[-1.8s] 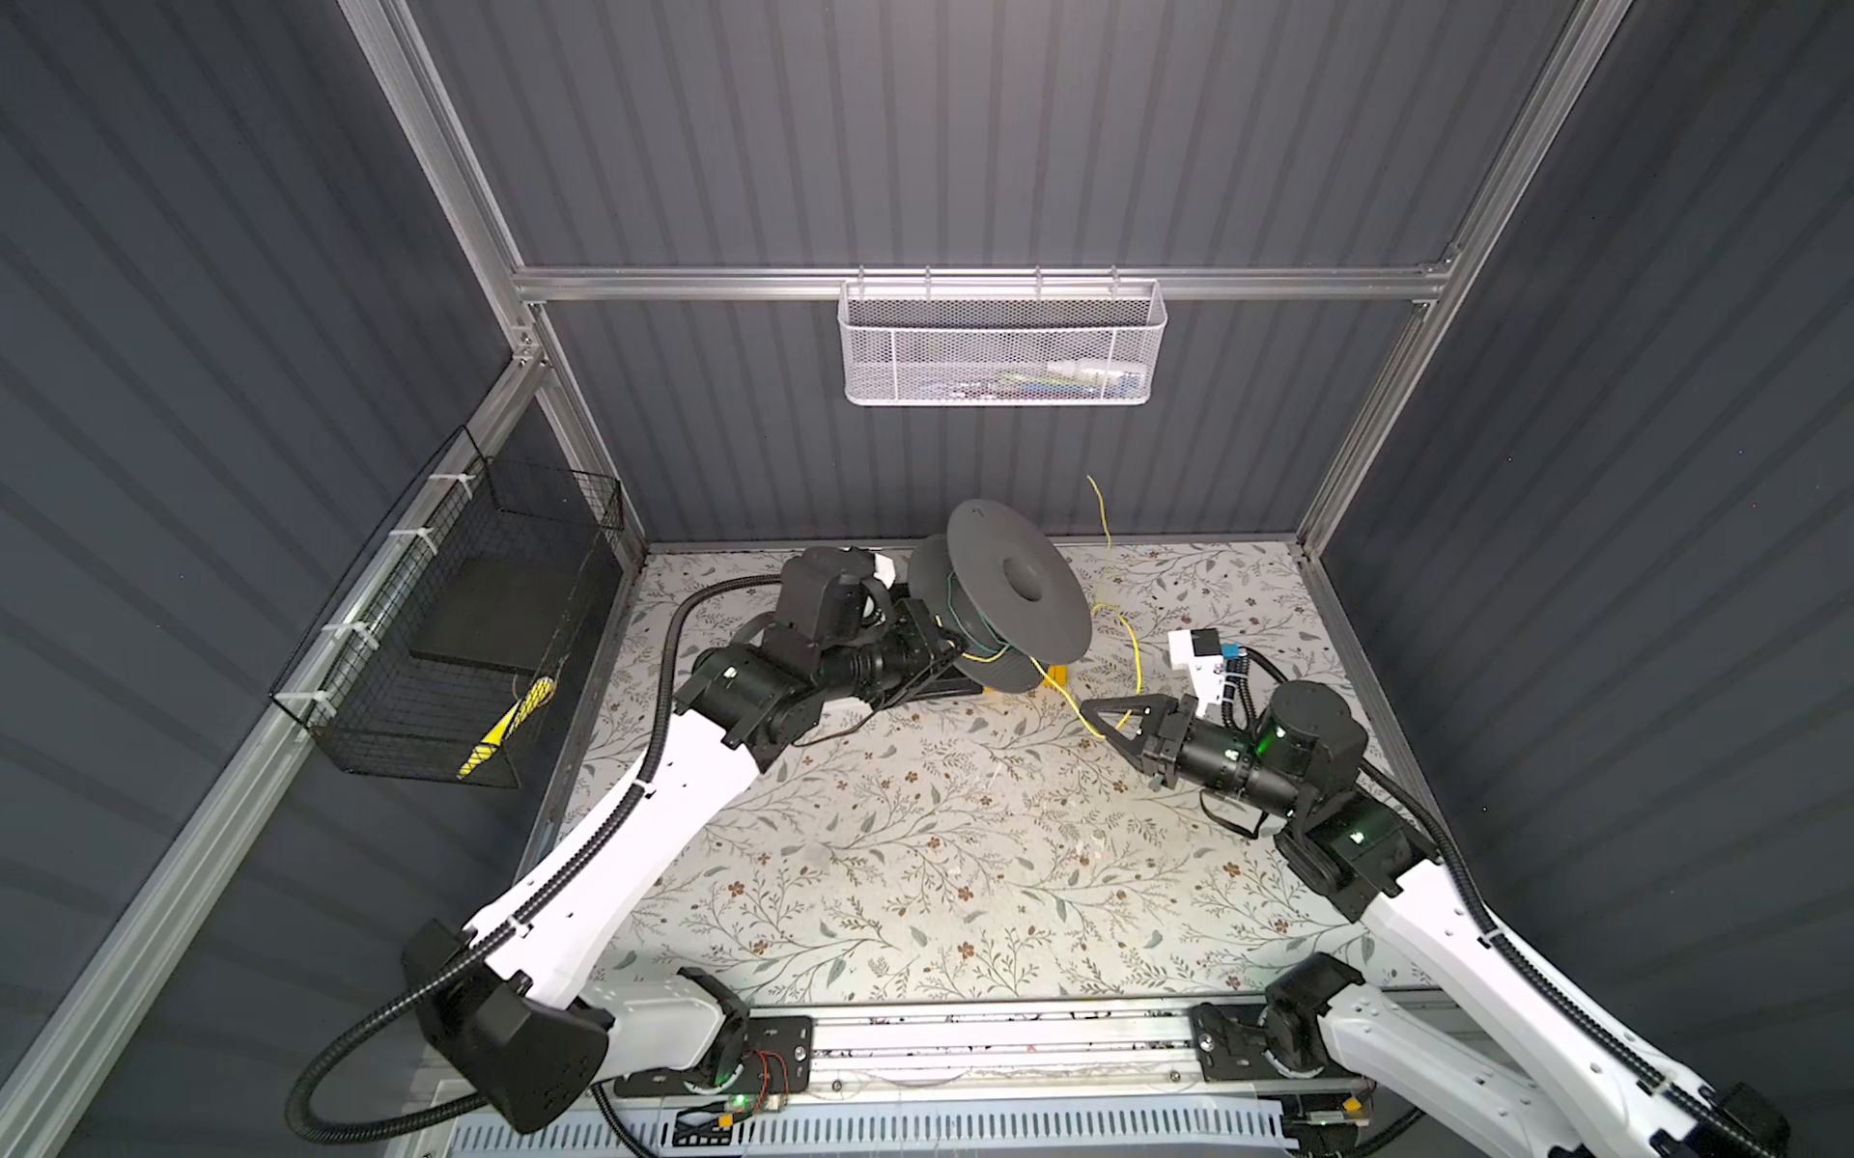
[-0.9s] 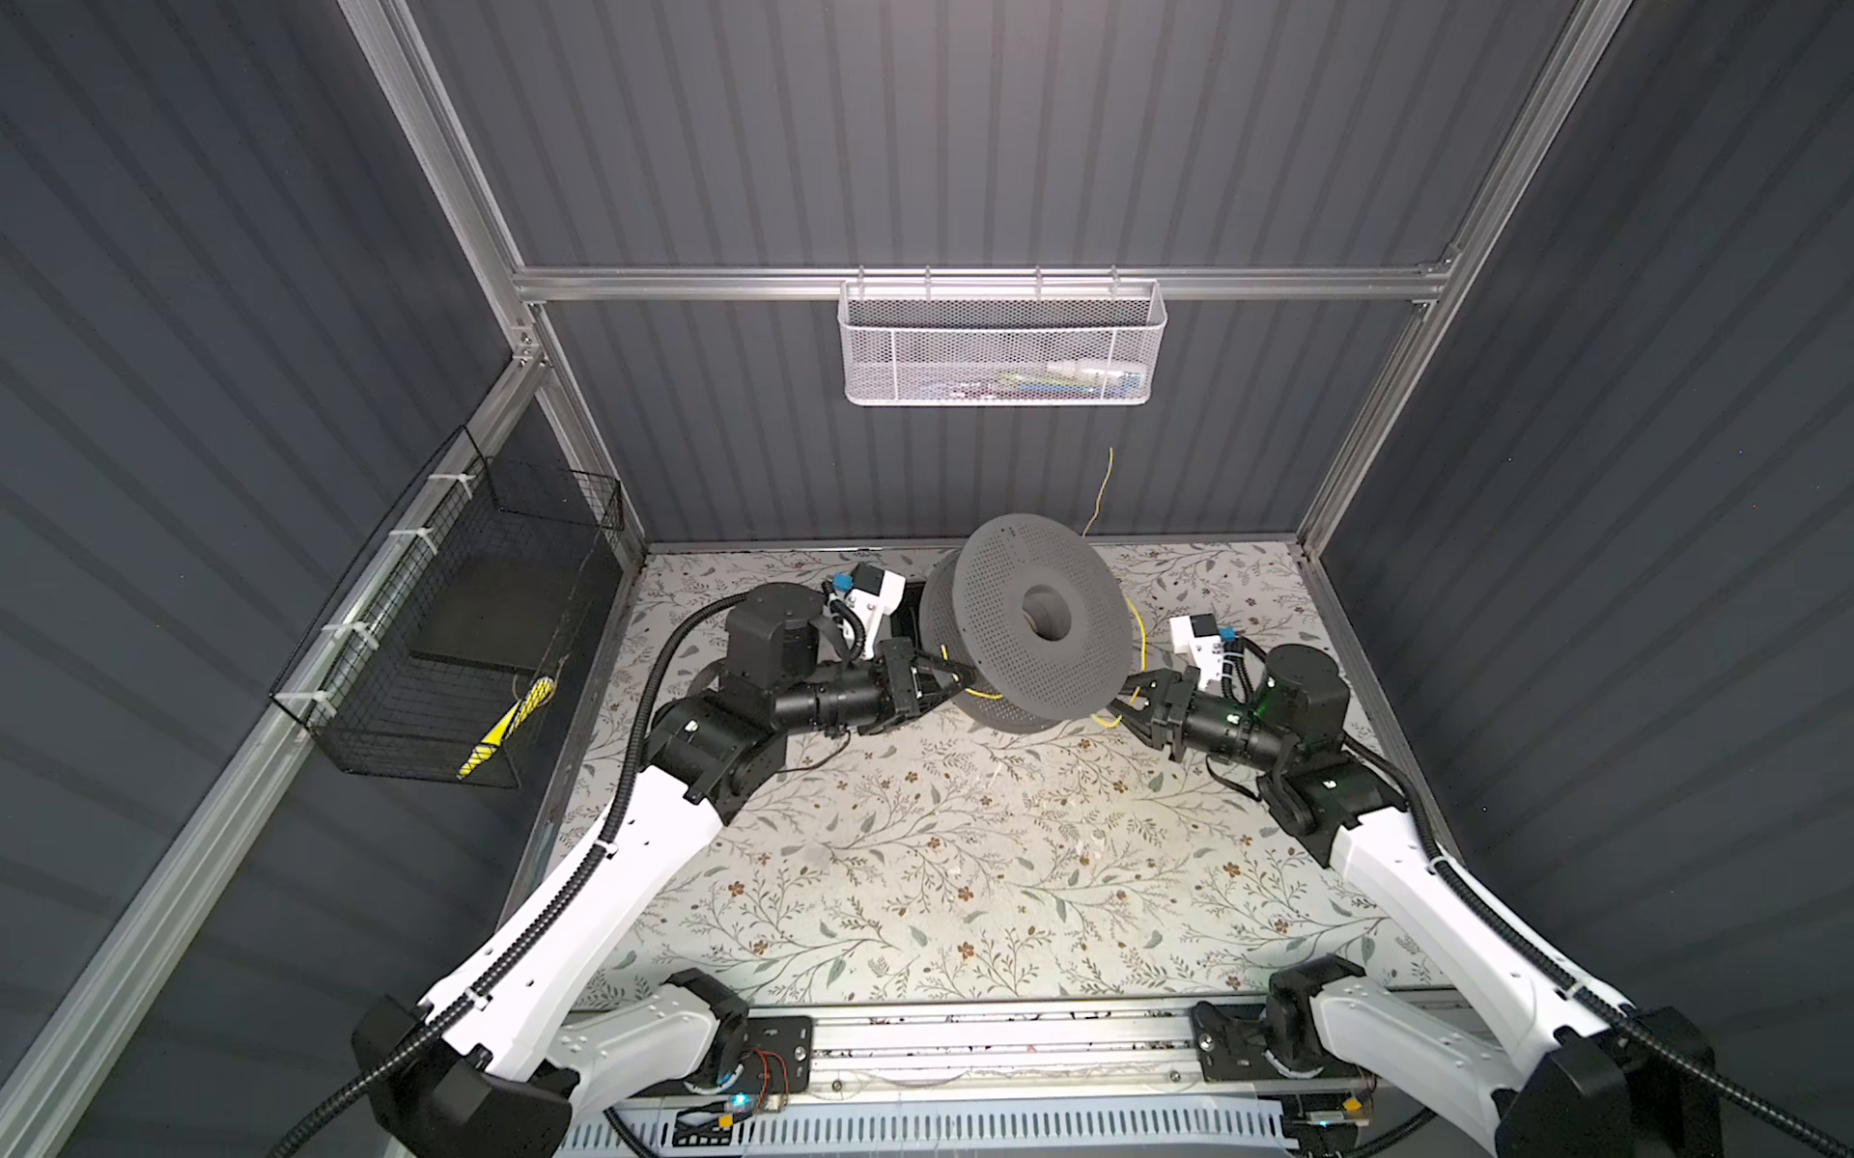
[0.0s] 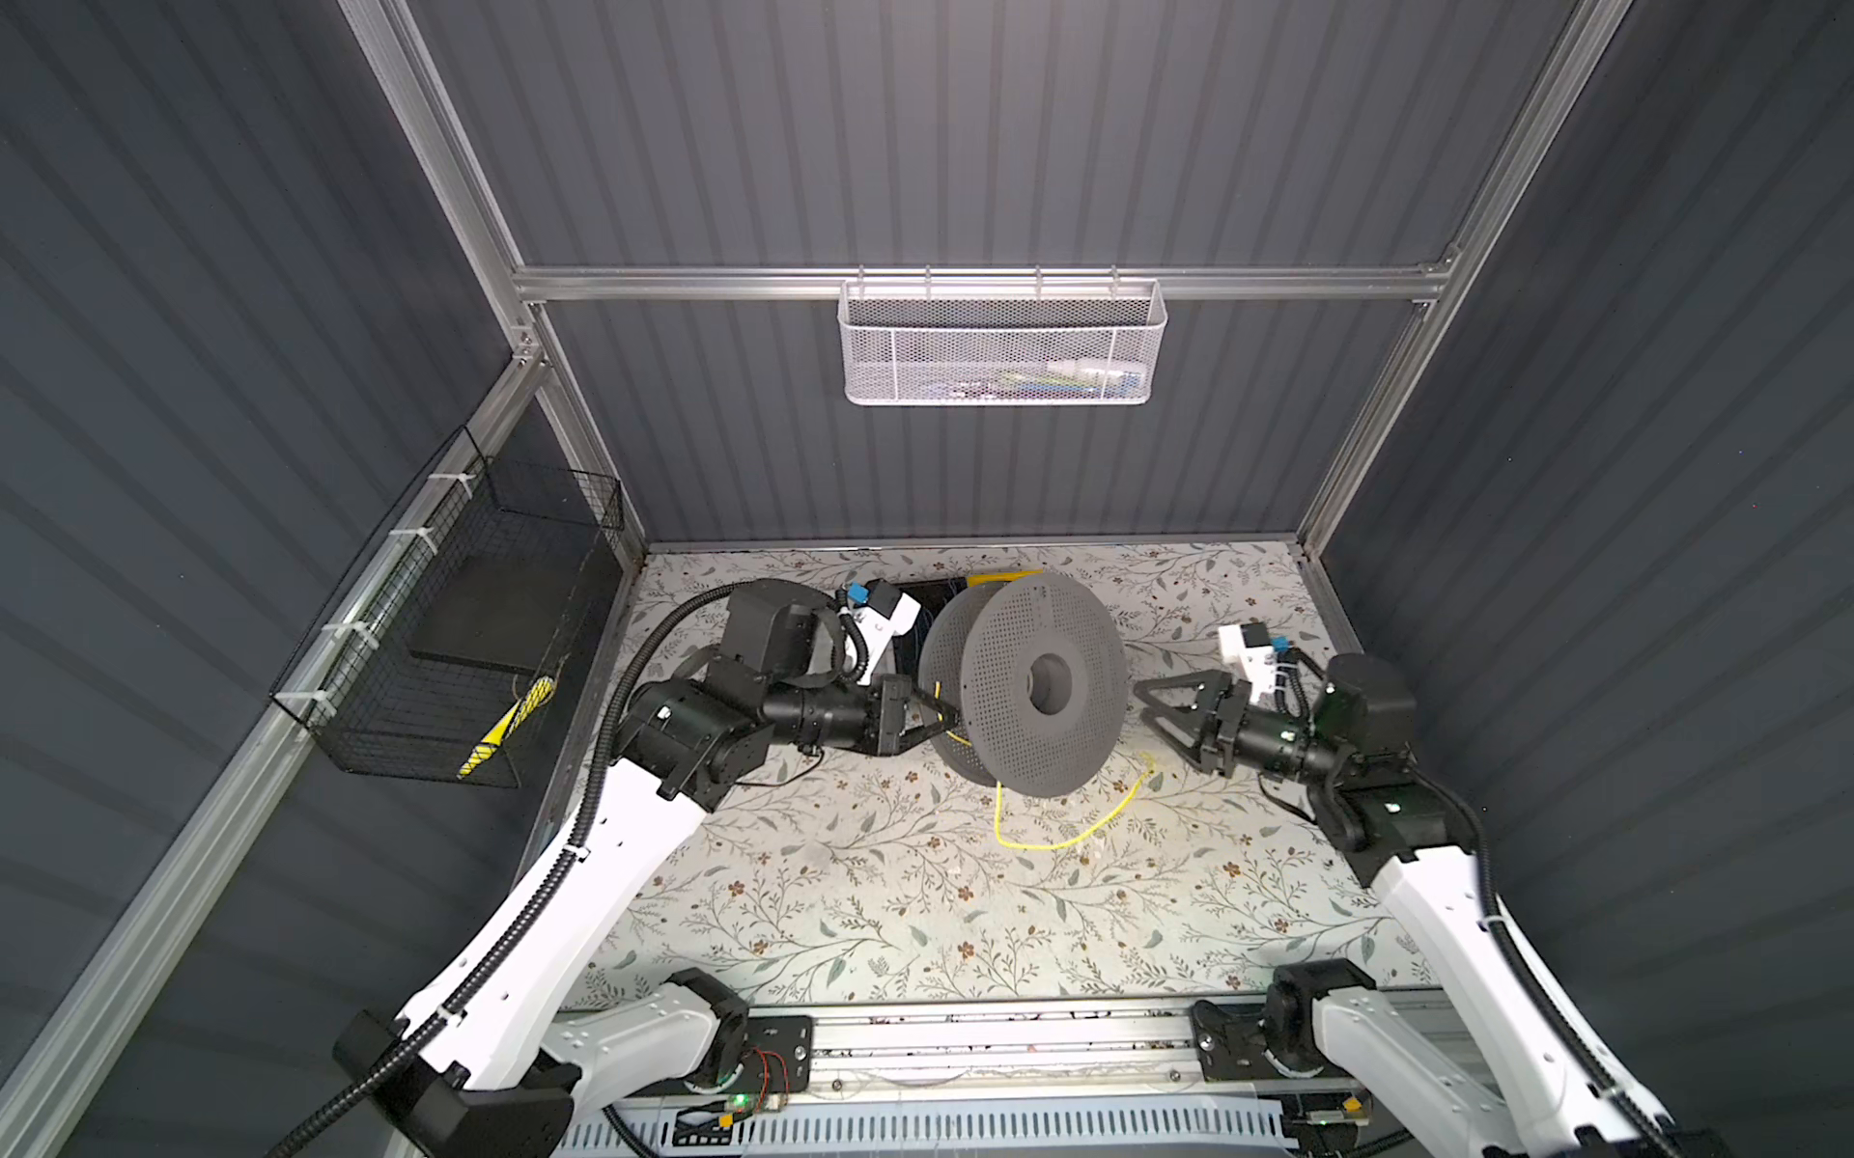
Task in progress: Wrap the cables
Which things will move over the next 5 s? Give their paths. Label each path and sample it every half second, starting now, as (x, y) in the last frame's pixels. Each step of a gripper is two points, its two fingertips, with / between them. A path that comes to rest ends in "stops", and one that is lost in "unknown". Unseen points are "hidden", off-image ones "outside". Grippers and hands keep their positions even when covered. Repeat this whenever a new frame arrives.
grey cable spool: (1025, 683) (997, 666) (999, 651) (998, 648) (997, 636) (999, 620) (994, 614) (1008, 611) (1023, 669) (1035, 700) (1045, 692)
yellow cable: (1037, 828) (1017, 802) (1025, 787) (1030, 783) (1030, 771) (1034, 758) (1037, 753) (1066, 747) (1148, 599) (1184, 498) (1151, 469)
robot's left gripper: (952, 717)/(955, 717) (936, 703)/(939, 703) (940, 692)/(943, 692) (941, 691)/(944, 691) (941, 677)/(944, 677) (942, 662)/(946, 662) (937, 658)/(940, 658) (945, 655)/(948, 655) (963, 690)/(966, 691) (979, 745)/(982, 747) (989, 717)/(993, 719)
robot's right gripper: (1137, 690)/(1142, 710) (1174, 700)/(1177, 720) (1137, 740)/(1141, 778) (1118, 683)/(1121, 728) (1096, 691)/(1100, 733) (1076, 682)/(1081, 717) (1065, 676)/(1066, 686) (1097, 701)/(1097, 701) (1147, 557)/(1147, 557) (1118, 521)/(1118, 521) (1065, 533)/(1065, 533)

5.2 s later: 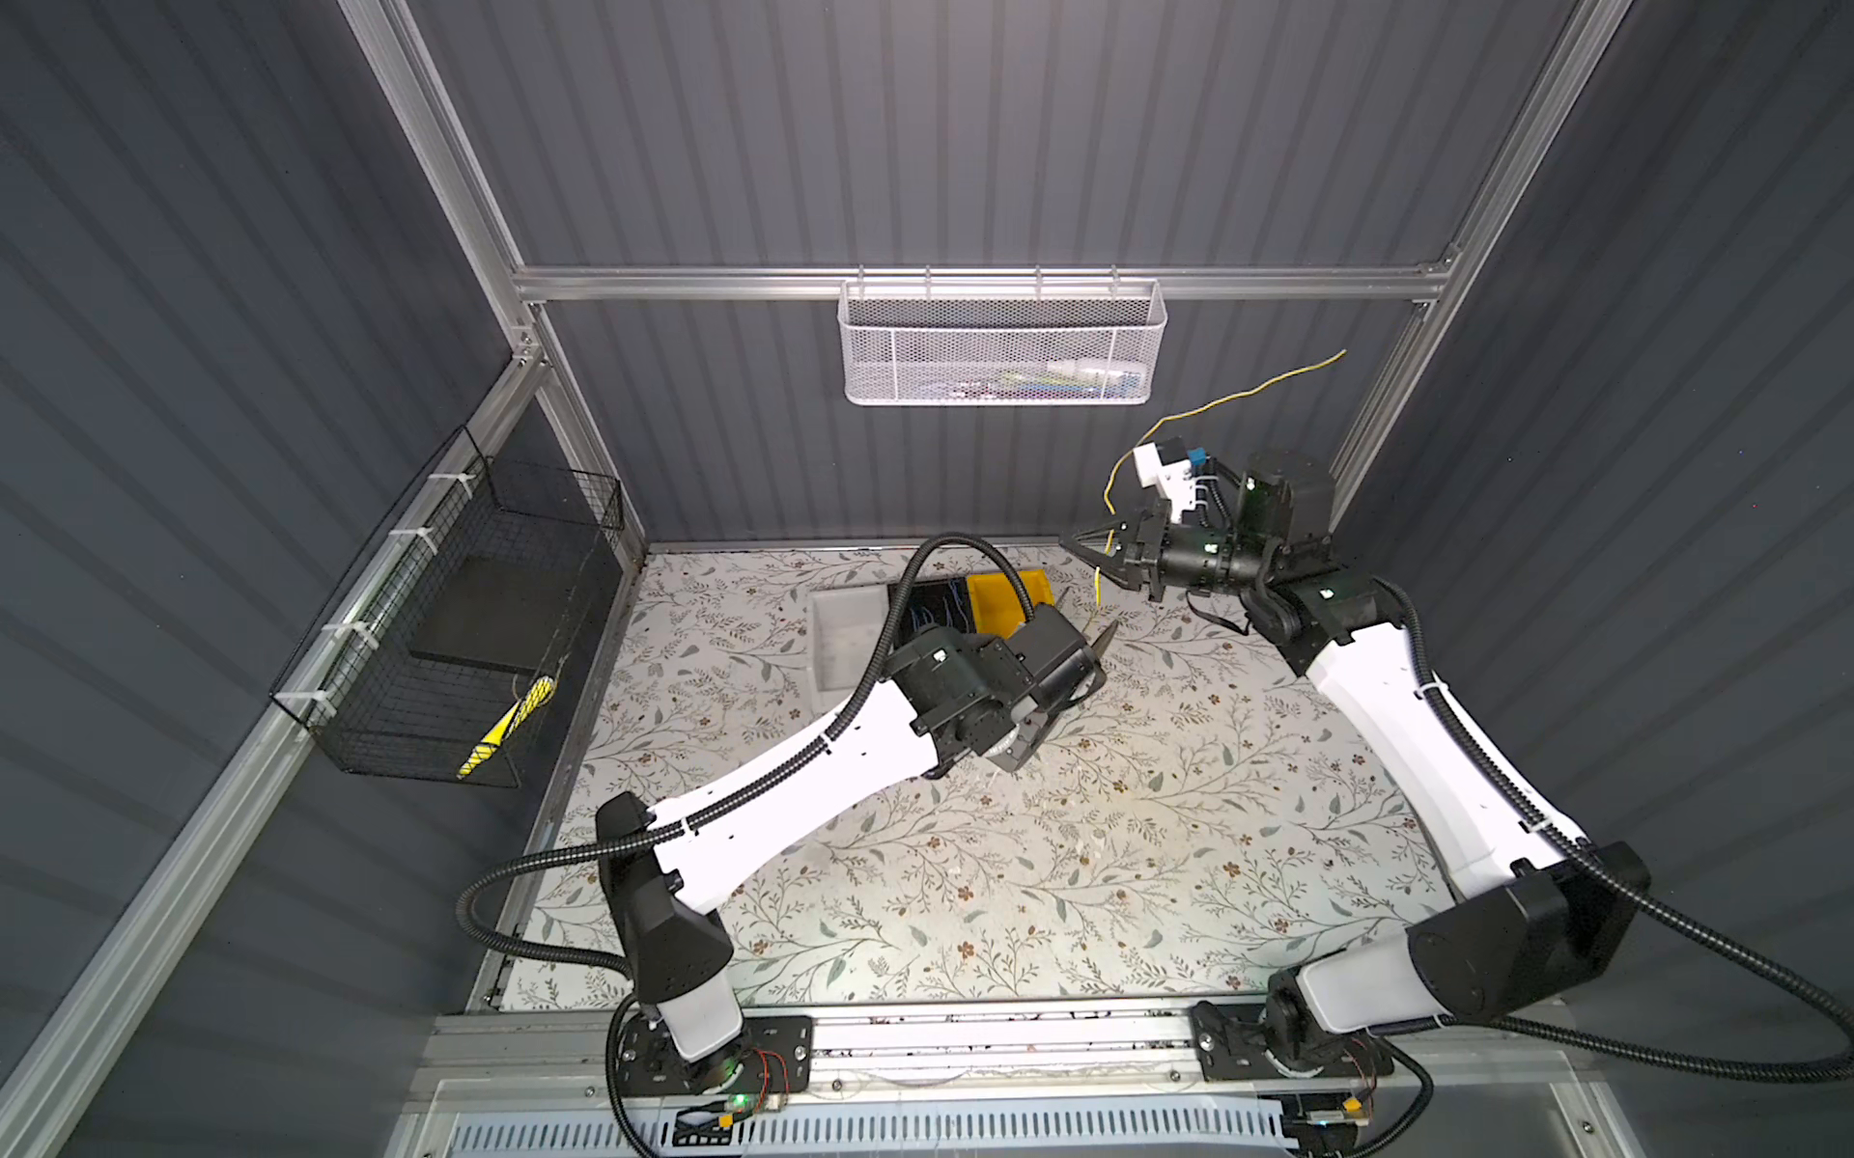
grey cable spool: (1049, 689) (1054, 641) (1056, 604) (1038, 588) (1021, 618) (1017, 679) (1012, 718) (1007, 723) (1001, 720) (995, 716) (986, 725)
yellow cable: (1139, 457) (1133, 473) (1060, 472) (987, 527) (1020, 622) (1017, 680) (1014, 729) stops
robot's left gripper: (982, 707)/(985, 710) (1016, 679)/(1020, 680) (1022, 679)/(1026, 678) (998, 637)/(1002, 636) (972, 657)/(976, 657) (952, 712)/(955, 714) (944, 747)/(948, 749) (938, 748)/(942, 749) (933, 746)/(937, 747) (929, 741)/(933, 743) (918, 747)/(922, 748)
robot's right gripper: (1062, 540)/(1062, 540) (1038, 593)/(1038, 593) (1035, 634)/(1035, 634) (1029, 671)/(1041, 658) (1113, 668)/(1135, 654) (1139, 729)/(1149, 763) (1125, 724)/(1134, 768) (1098, 685)/(1105, 732) (1083, 686)/(1089, 733) (1065, 687)/(1072, 722) (1063, 699)/(1068, 720)

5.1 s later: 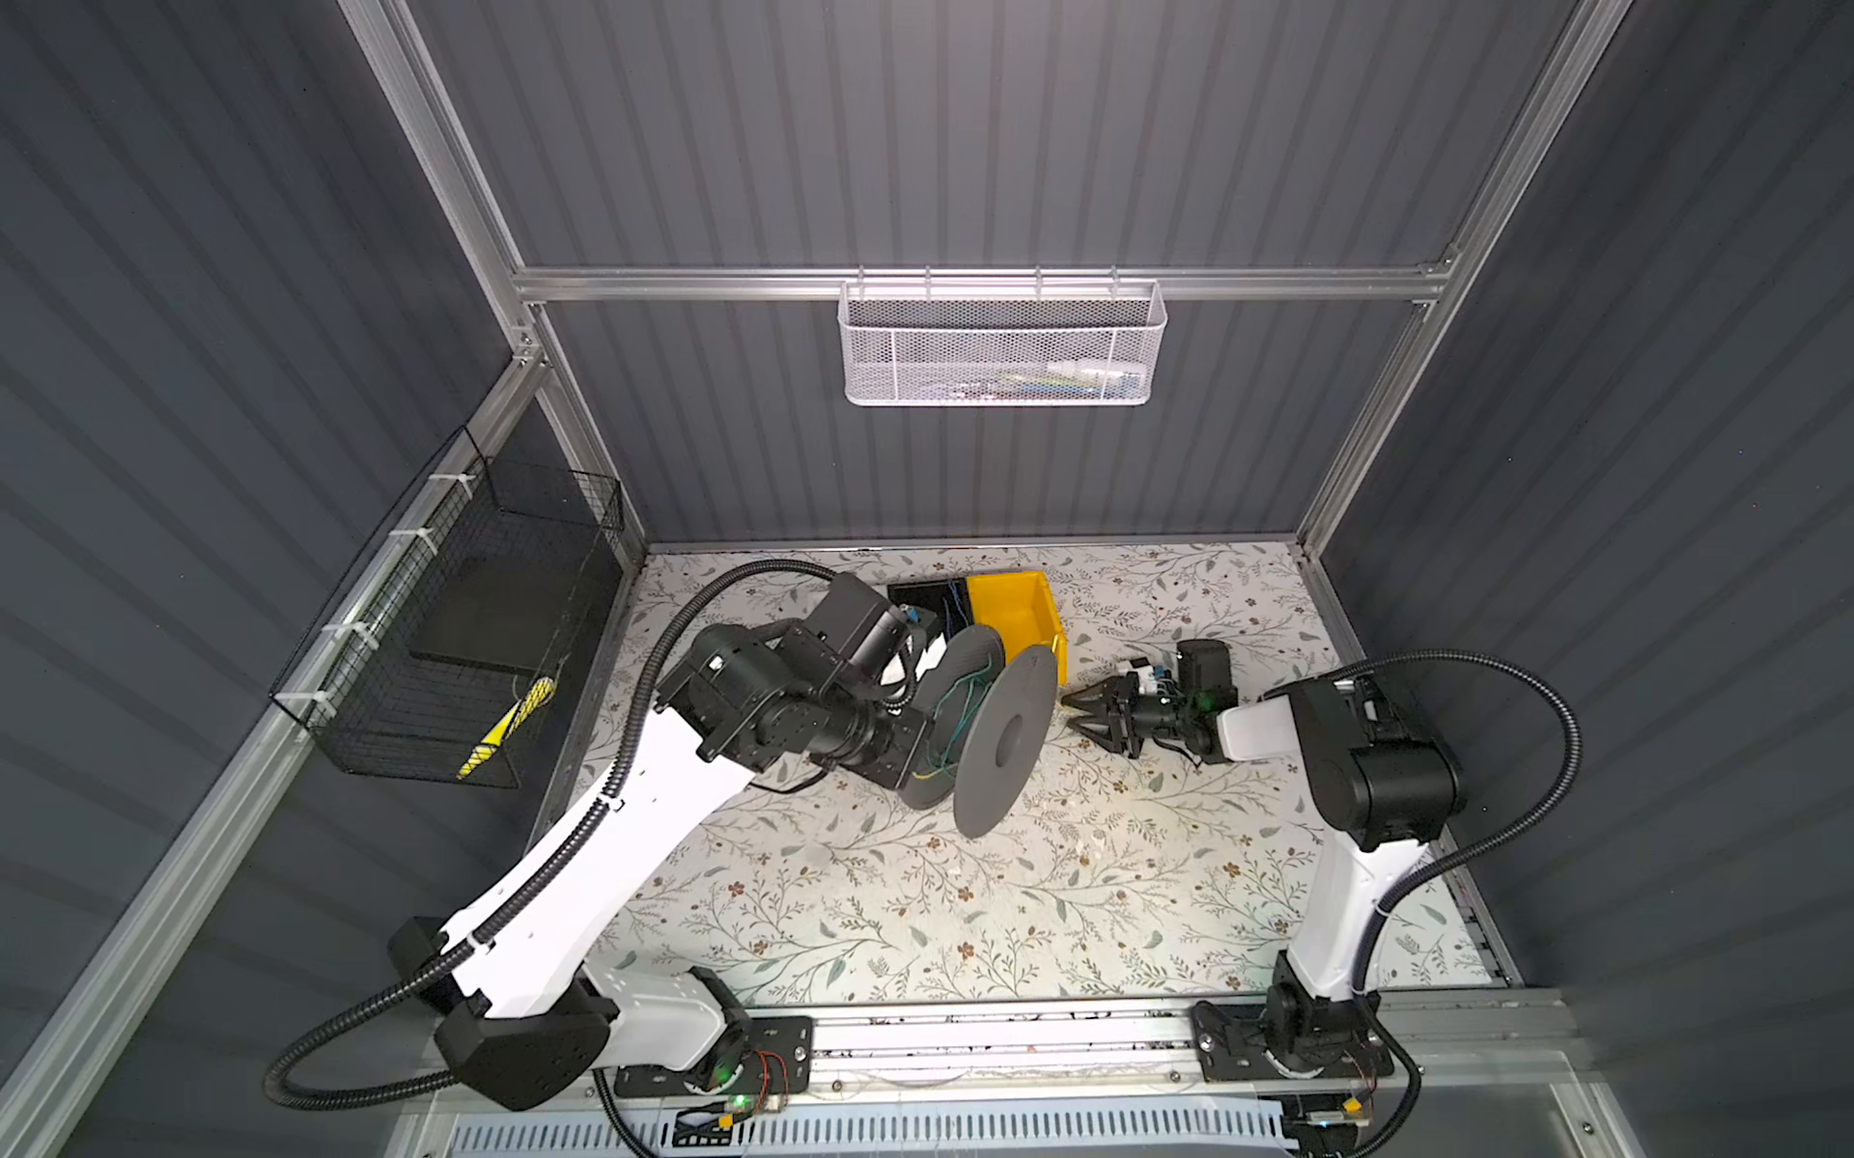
grey cable spool: (982, 730) (988, 756) (982, 772) (982, 779) (978, 778) (976, 746) (992, 680) (997, 626) stops
yellow cable: (1002, 741) (1008, 764) (1008, 775) (1042, 782) (1088, 799) (1069, 771) (1046, 676) (1047, 606) (1049, 591) (1056, 593) (1068, 585)
robot's left gripper: (914, 753)/(919, 755) (916, 775)/(920, 777) (910, 792)/(914, 794) (908, 797)/(912, 799) (903, 796)/(907, 798) (903, 772)/(907, 774) (925, 713)/(929, 715) (930, 672)/(934, 674) stops
robot's right gripper: (1064, 699)/(1068, 718) (1062, 713)/(1064, 723) (1071, 716)/(1071, 720) (1080, 696)/(1084, 716) (1087, 676)/(1094, 724) (1074, 699)/(1083, 748) (1078, 612)/(1084, 658) (1088, 555)/(1090, 597) (1075, 506)/(1079, 550) (1078, 536)/(1083, 580) (1140, 618)/(1146, 662)

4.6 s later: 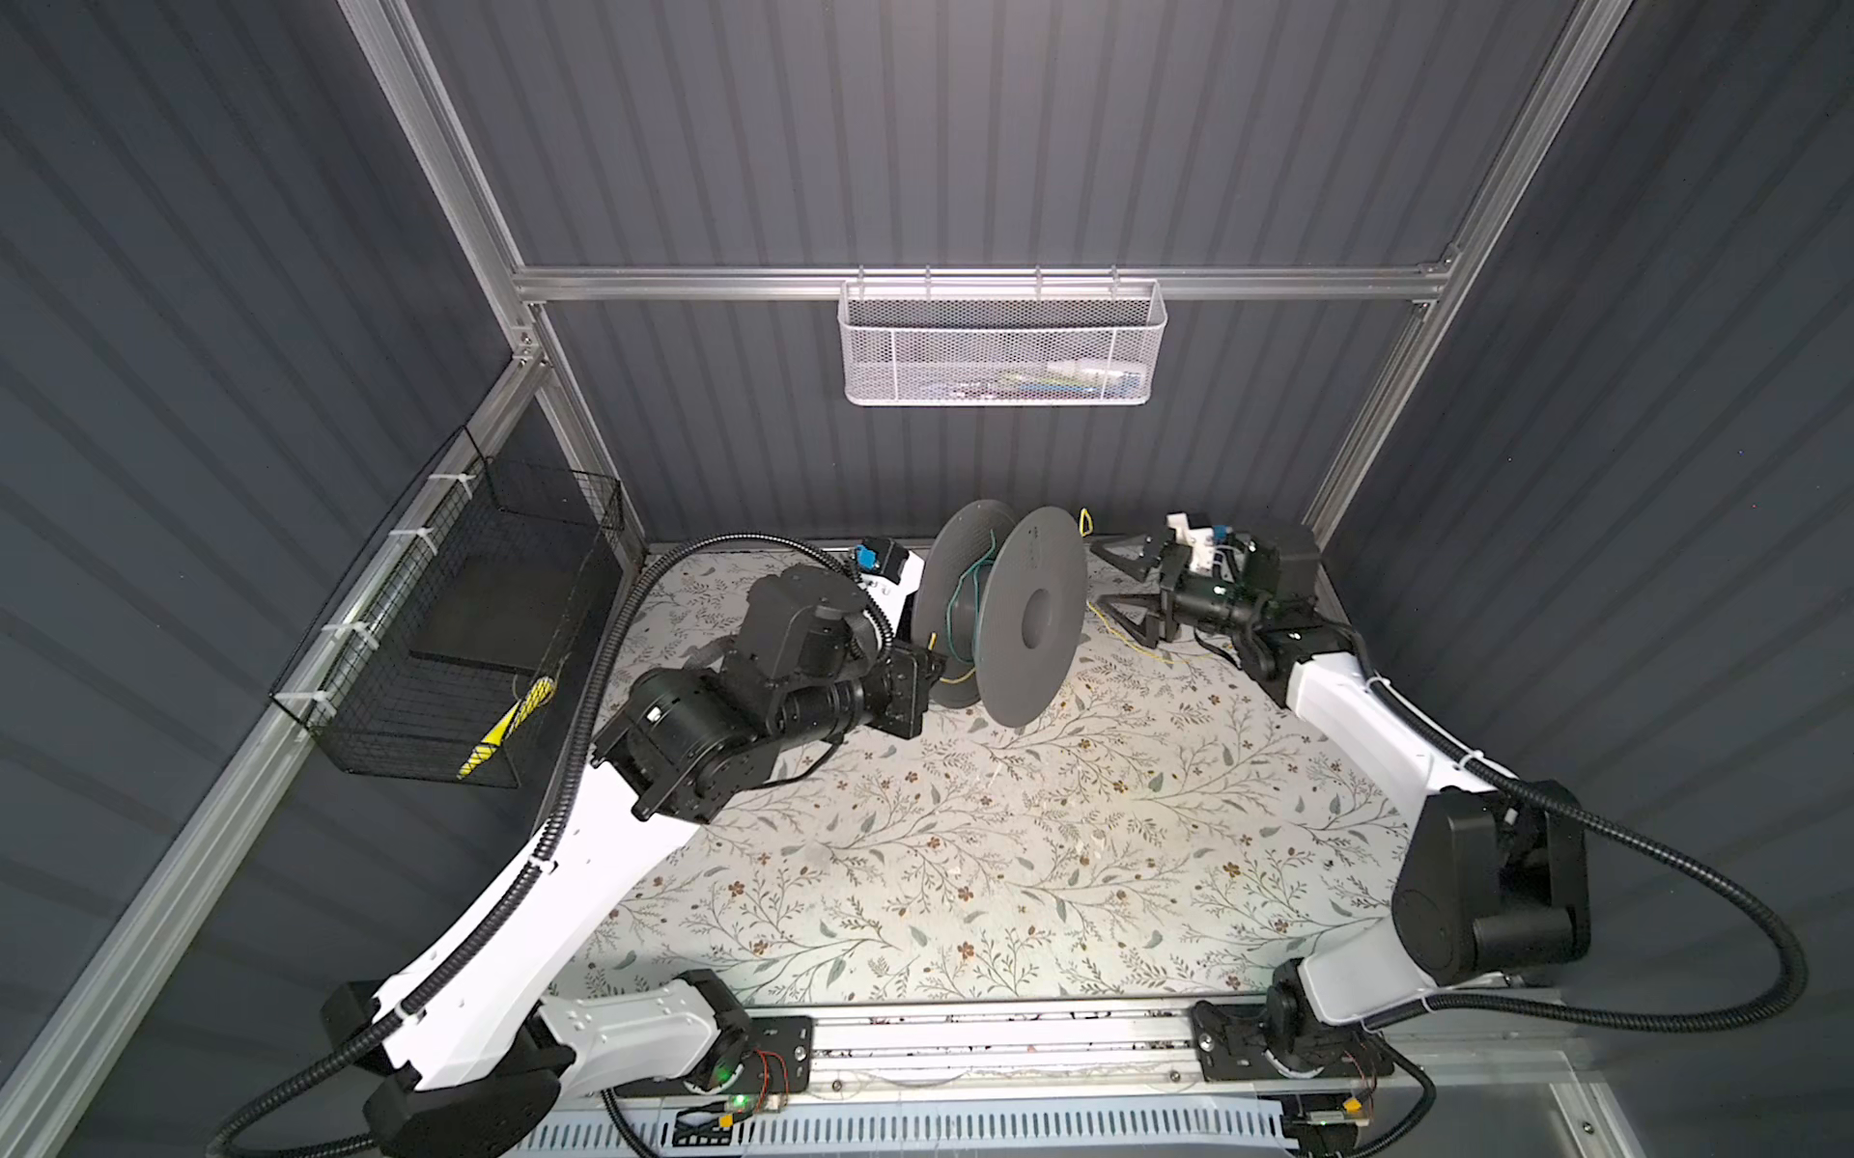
grey cable spool: (1002, 614) (998, 618) (994, 622) (994, 625) (994, 631) (994, 633) (1017, 659) (1017, 705) (995, 666) (960, 570) (932, 529)
yellow cable: (1057, 593) (1070, 583) (1075, 592) (1078, 596) (1078, 604) (1078, 607) (1079, 581) (1112, 539) (1141, 550) (1119, 626) (1091, 680)
robot's left gripper: (941, 664)/(945, 665) (936, 667)/(940, 668) (933, 672)/(937, 674) (932, 673)/(936, 674) (931, 679)/(935, 680) (930, 680)/(934, 681) (933, 683)/(937, 684) (962, 754)/(966, 757) (957, 691)/(960, 692) (932, 614)/(936, 614) (910, 585)/(914, 584)
robot's right gripper: (1094, 550)/(1099, 595) (1143, 615)/(1151, 657) (1173, 619)/(1195, 653) (1180, 598)/(1204, 625) (1183, 592)/(1198, 609) (1188, 597)/(1194, 603) (1200, 594)/(1200, 595) (1275, 434)/(1275, 434) (1249, 477)/(1249, 477) (1203, 690)/(1203, 690) (1195, 768)/(1195, 768)

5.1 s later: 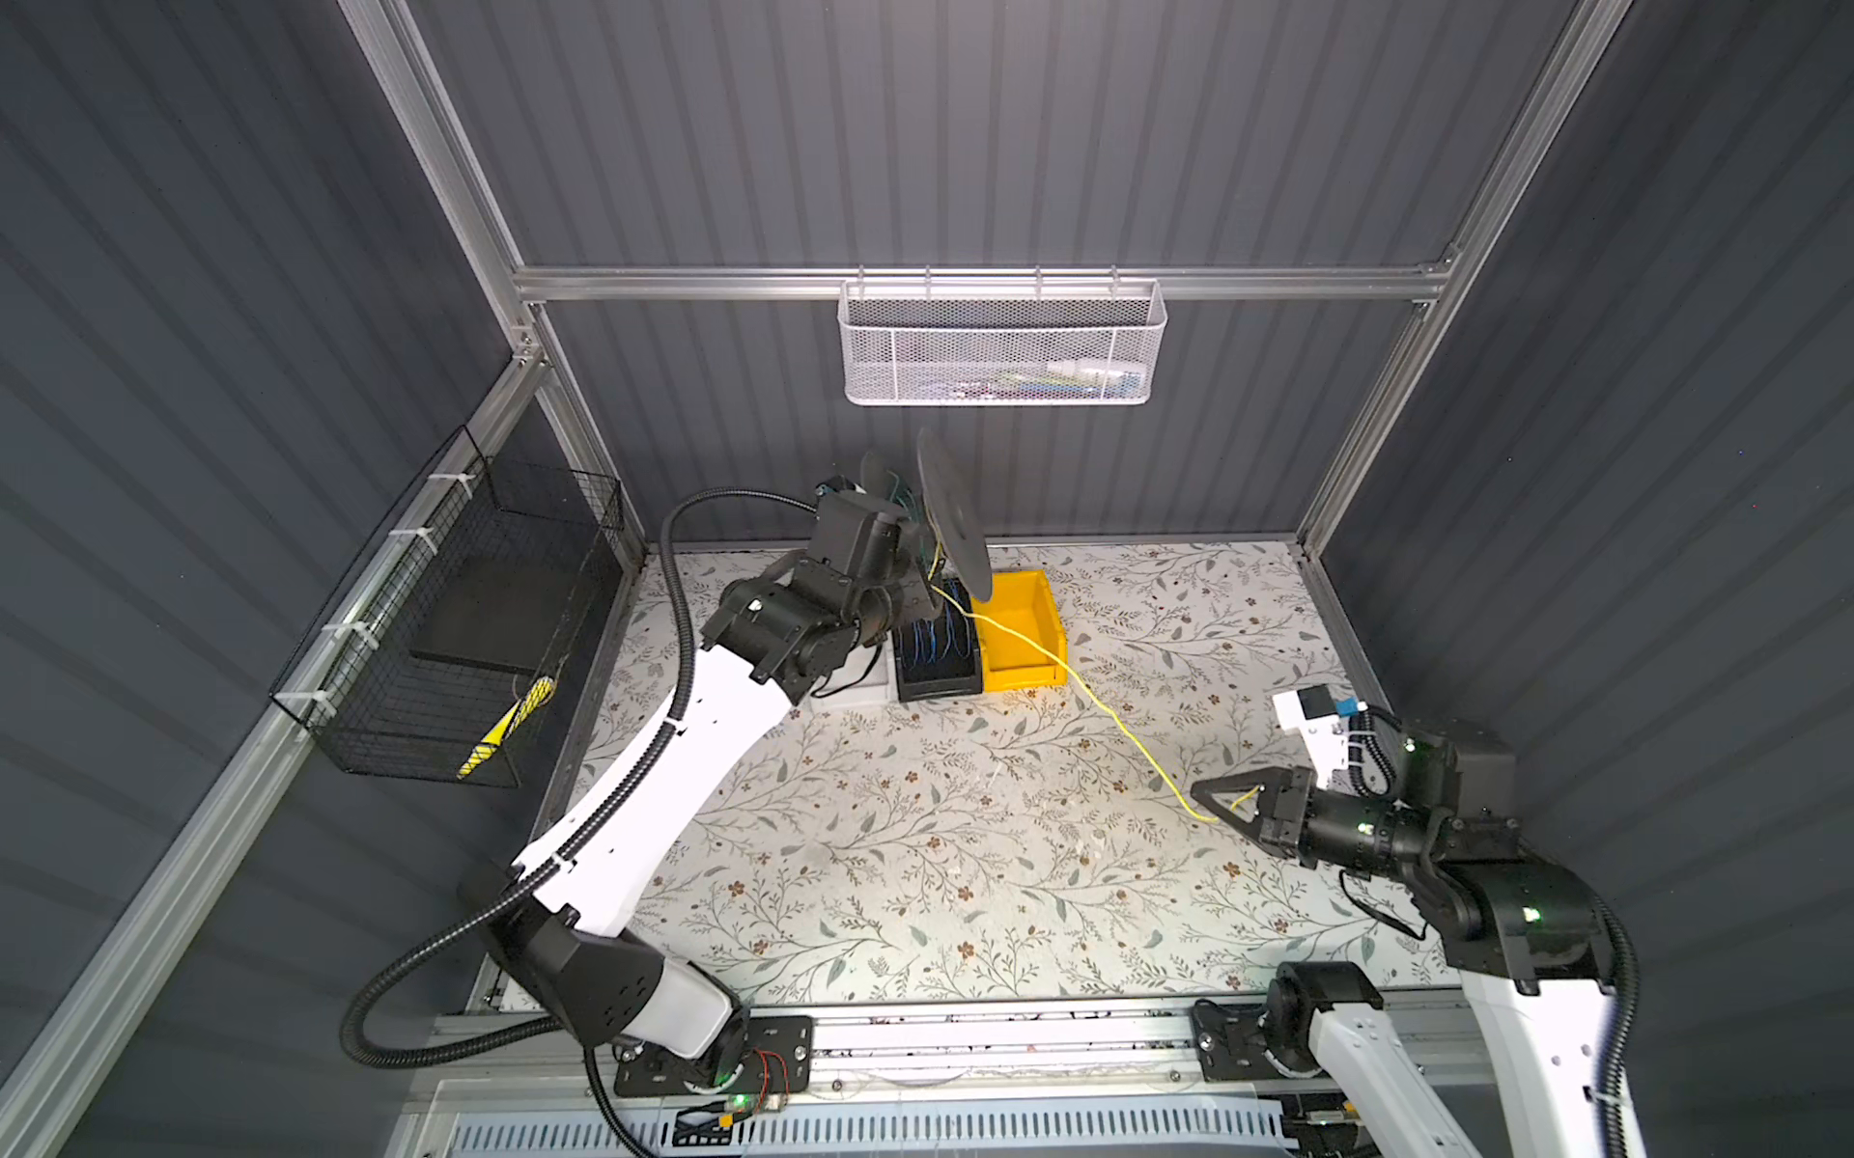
grey cable spool: (927, 524) (944, 515) (1002, 556) (1027, 647) (1065, 709) (1080, 719) (1086, 709) (1085, 648) (1077, 582) (1073, 541) (1102, 540)
yellow cable: (1086, 689) (1069, 677) (1081, 675) (1140, 701) (1185, 679) (1197, 610) (1162, 584) (1130, 587) (1098, 619) (1112, 632) (1138, 627)
robot's left gripper: (903, 580)/(907, 578) (909, 573)/(912, 571) (939, 598)/(941, 597) (946, 694)/(948, 694) (996, 757)/(999, 759) (994, 743)/(997, 746) (1018, 726)/(1022, 729) (1021, 687)/(1026, 689) (1043, 628)/(1046, 627) (1042, 609)/(1044, 607) (1062, 603)/(1064, 601)
robot's right gripper: (1191, 784)/(1191, 784) (1196, 793)/(1196, 793) (1236, 735)/(1236, 735) (1298, 649)/(1298, 649) (1316, 535)/(1316, 535) (1232, 470)/(1232, 470) (1151, 475)/(1151, 475) (1122, 526)/(1122, 526) (1067, 625)/(1067, 625) (1124, 660)/(1124, 660) (1200, 629)/(1200, 629)

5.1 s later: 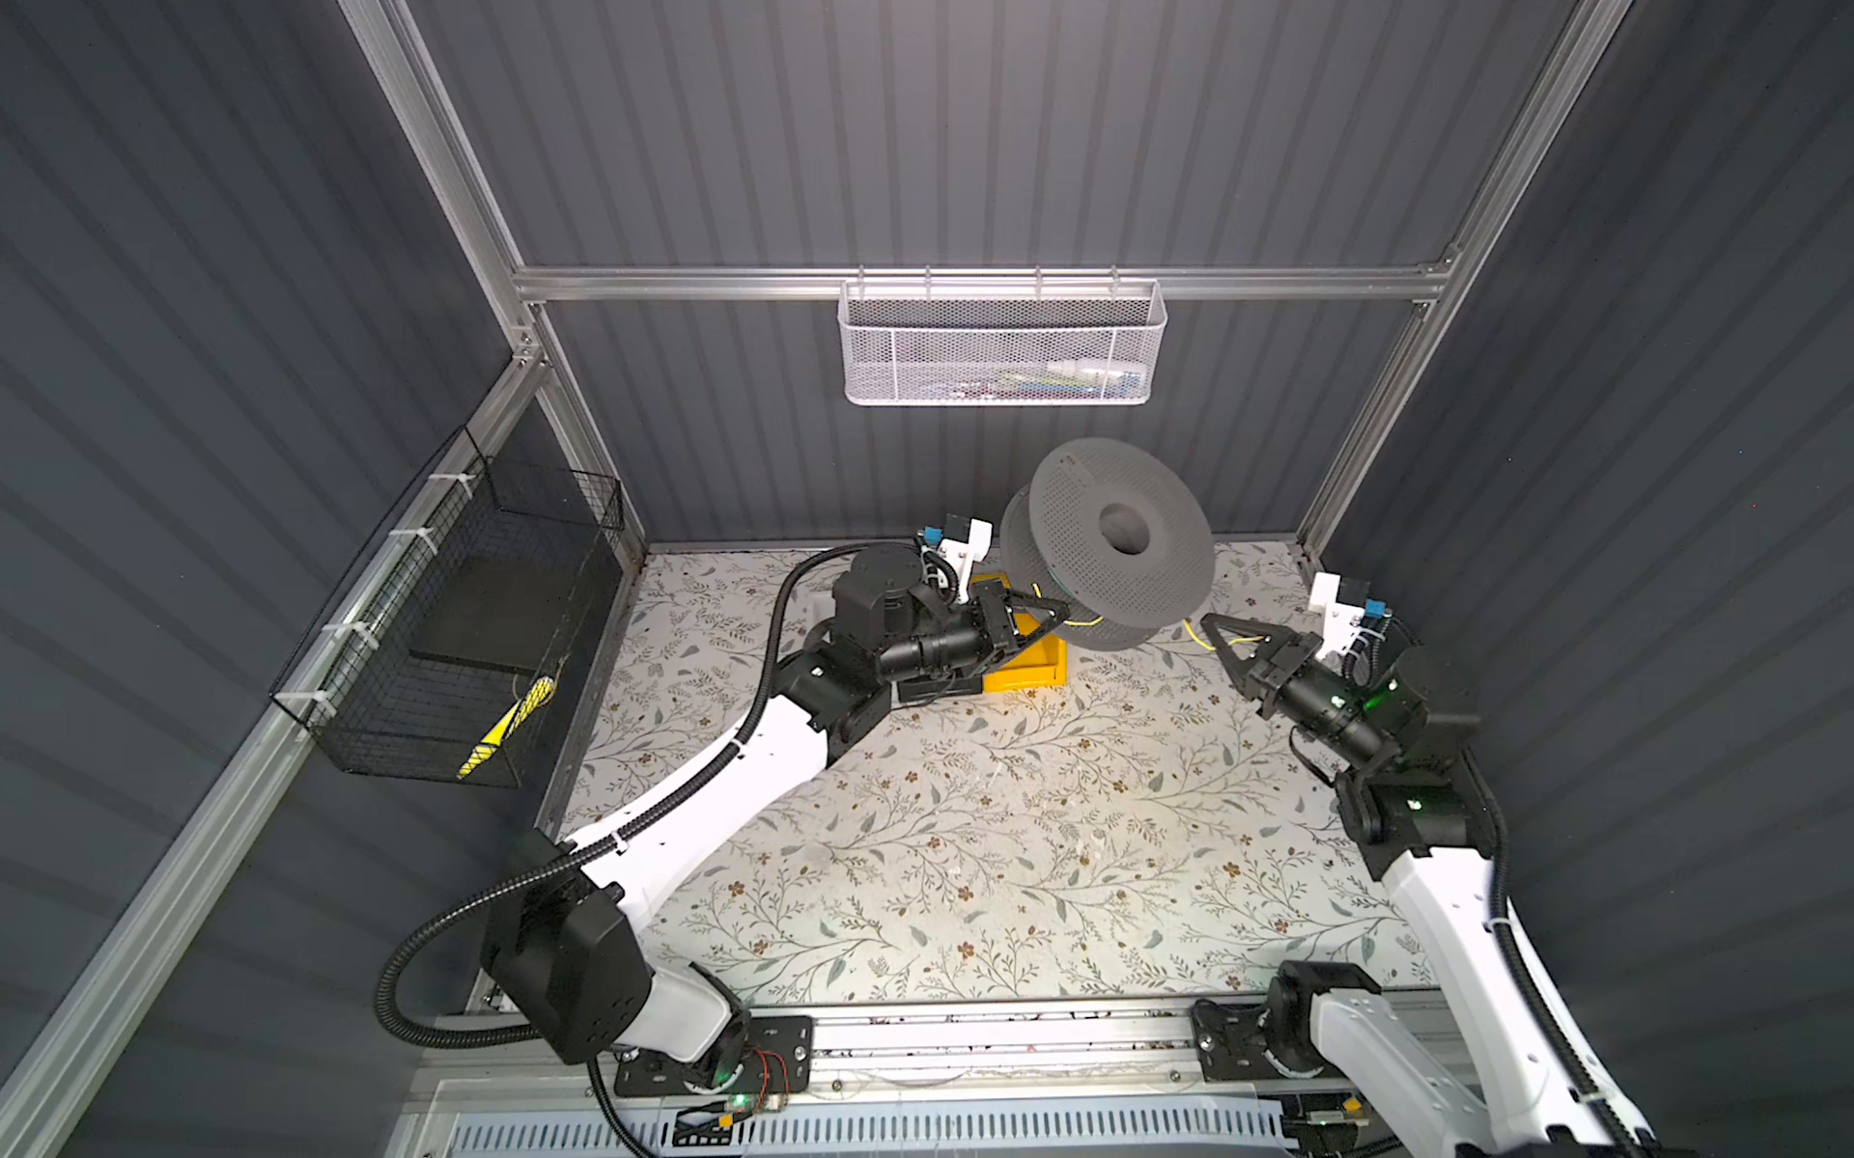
grey cable spool: (1107, 541) (1121, 585) (1121, 599) (1135, 609) (1130, 630) (1102, 648) (1080, 631) (1062, 616) (1065, 631) (1080, 646) (1083, 651)
yellow cable: (1141, 625) (1153, 617) (1147, 617) (1152, 609) (1142, 613) (1116, 623) (1091, 616) (1071, 614) (1076, 637) (1097, 656) (1107, 660)
robot's left gripper: (1062, 608)/(1064, 607) (1059, 658)/(1061, 658) (1052, 668)/(1054, 669) (1070, 666)/(1072, 668) (1034, 669)/(1036, 672) (1004, 669)/(1007, 673) (983, 657)/(986, 661) (962, 640)/(964, 644) (954, 664)/(956, 669) (989, 641)/(992, 645) (1003, 633)/(1005, 637)
robot's right gripper: (1209, 622)/(1209, 622) (1211, 568)/(1211, 568) (1193, 577)/(1193, 577) (1185, 572)/(1185, 572) (1151, 598)/(1151, 598) (1119, 623)/(1119, 623) (1090, 599)/(1089, 600) (1073, 607)/(1073, 607) (1044, 632)/(1044, 632) (1089, 609)/(1090, 609) (1097, 605)/(1097, 605)

